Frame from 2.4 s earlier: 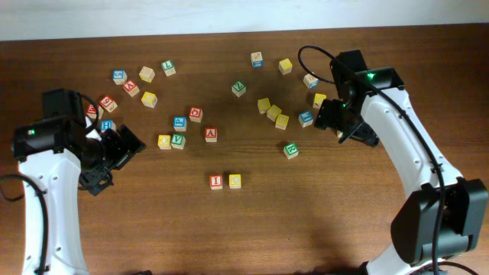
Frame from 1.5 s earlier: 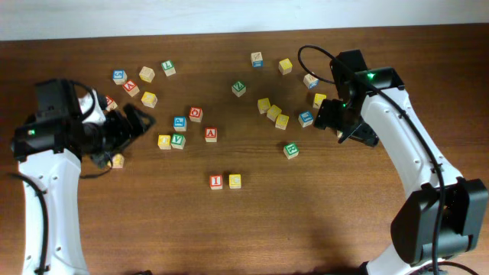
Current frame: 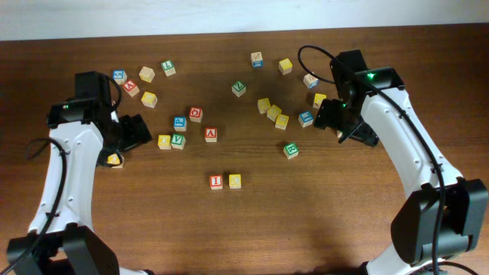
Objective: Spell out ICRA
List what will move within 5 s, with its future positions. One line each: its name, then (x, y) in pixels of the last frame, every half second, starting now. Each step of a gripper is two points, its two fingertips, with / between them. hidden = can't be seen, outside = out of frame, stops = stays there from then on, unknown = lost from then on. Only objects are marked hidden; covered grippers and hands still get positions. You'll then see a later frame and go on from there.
robot's left gripper: (109, 155)/(145, 138) (122, 152)/(157, 138) (115, 159)/(151, 144) (124, 165)/(157, 145) (122, 128)/(152, 111) (103, 138)/(135, 119) (98, 96)/(126, 80) (106, 90)/(140, 81) (71, 100)/(110, 89) (78, 118)/(110, 103) (84, 124)/(117, 108)
robot's right gripper: (325, 126)/(361, 139) (325, 126)/(361, 139) (325, 126)/(361, 139) (296, 124)/(328, 141) (305, 117)/(340, 126) (301, 121)/(335, 130) (313, 121)/(350, 129) (314, 121)/(350, 129) (313, 118)/(349, 126) (300, 100)/(330, 108) (250, 128)/(279, 123)

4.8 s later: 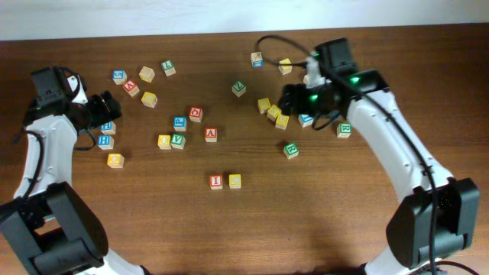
green letter R block: (291, 150) (291, 150) (291, 150) (291, 150) (291, 150) (291, 150) (291, 151) (292, 152) (277, 168) (262, 178) (253, 180)
robot's left gripper: (84, 124)/(117, 108) (85, 127)/(118, 111) (112, 122)/(145, 113) (122, 132)/(155, 124) (124, 132)/(156, 124) (127, 145)/(158, 130) stops
robot's right gripper: (280, 105)/(310, 107) (234, 152)/(261, 142) (265, 137)/(295, 140) (281, 134)/(312, 143) (274, 139)/(297, 150) (284, 136)/(301, 149) (287, 141)/(300, 154) (287, 148)/(295, 154) (276, 162)/(285, 165) (251, 174)/(260, 173) (245, 178)/(255, 176)

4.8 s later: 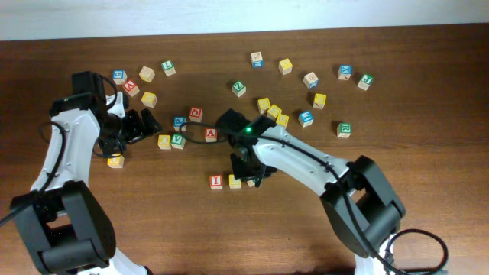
red letter A block: (211, 134) (211, 134) (211, 134) hidden hidden hidden (282, 127) hidden hidden hidden hidden
robot's left gripper: (127, 146)/(158, 130) (127, 146)/(158, 130) (127, 146)/(158, 130) (107, 162)/(138, 141) stops
robot's right gripper: (247, 176)/(256, 174) (249, 175)/(258, 174) (226, 155)/(252, 150) (198, 133)/(226, 127) (202, 131)/(219, 128) (215, 137)/(223, 135) (282, 129)/(286, 128) (324, 143)/(331, 142) (287, 169)/(292, 169) (276, 175)/(281, 175) (267, 173)/(275, 173)

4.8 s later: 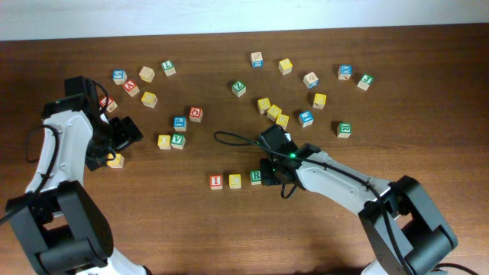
green letter R block: (257, 177) (257, 177) (257, 177) (257, 177) (257, 177) (257, 177) (257, 177) (249, 177) stops
red letter A block: hidden hidden hidden (274, 175) (274, 175) (272, 175) (270, 176) (261, 176) stops
robot's left gripper: (106, 162)/(138, 141) (106, 162)/(138, 141) (106, 162)/(138, 141) (122, 164)/(150, 146) (180, 174)/(180, 174) (201, 180)/(201, 180) (204, 182)/(204, 182) (205, 182)/(205, 182) (207, 181)/(207, 181) (216, 183)/(216, 183) (216, 180)/(216, 180)
robot's right gripper: (270, 174)/(276, 173) (265, 174)/(276, 174) (268, 178)/(279, 178) (284, 138)/(298, 138) (296, 162)/(299, 162) (287, 172)/(287, 172) (281, 175)/(281, 175) (267, 174)/(267, 174) (266, 177)/(266, 177) (266, 179)/(266, 179) (267, 180)/(268, 180)

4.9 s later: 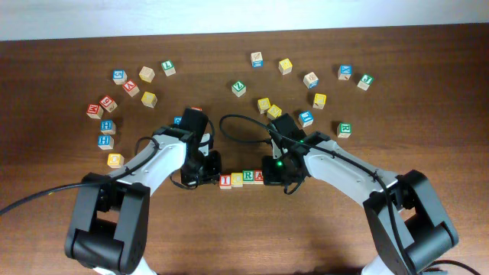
robot's left gripper: (216, 180)/(216, 180) (214, 181)/(214, 181) (195, 180)/(195, 180) (209, 201)/(209, 201) (223, 196)/(223, 196) (223, 195)/(223, 195) (224, 191)/(224, 191) (231, 196)/(231, 196) (235, 191)/(235, 191) (232, 193)/(232, 193) (195, 179)/(195, 179)
robot's right gripper: (267, 181)/(268, 181) (267, 179)/(269, 179) (275, 182)/(279, 182) (286, 175)/(290, 176) (289, 172)/(295, 173) (289, 172)/(295, 173) (289, 172)/(296, 173) (288, 172)/(296, 173) (288, 172)/(296, 173) (288, 172)/(296, 173) (286, 175)/(291, 175)

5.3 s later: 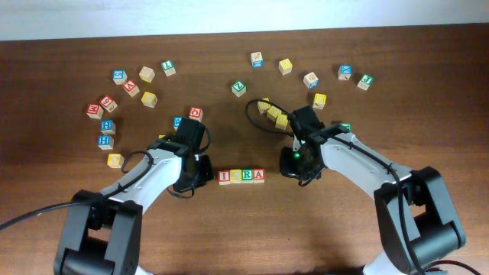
robot's left gripper: (202, 181)/(202, 181) (214, 178)/(214, 178) (216, 178)/(216, 178) (215, 179)/(215, 179) (214, 198)/(214, 198) (222, 192)/(222, 192) (229, 193)/(229, 193) (236, 188)/(236, 188) (239, 191)/(239, 191) (244, 189)/(244, 189) (246, 186)/(246, 186)
robot's right gripper: (284, 174)/(288, 174) (269, 174)/(273, 175) (267, 174)/(272, 174) (270, 176)/(274, 176) (279, 174)/(285, 175) stops

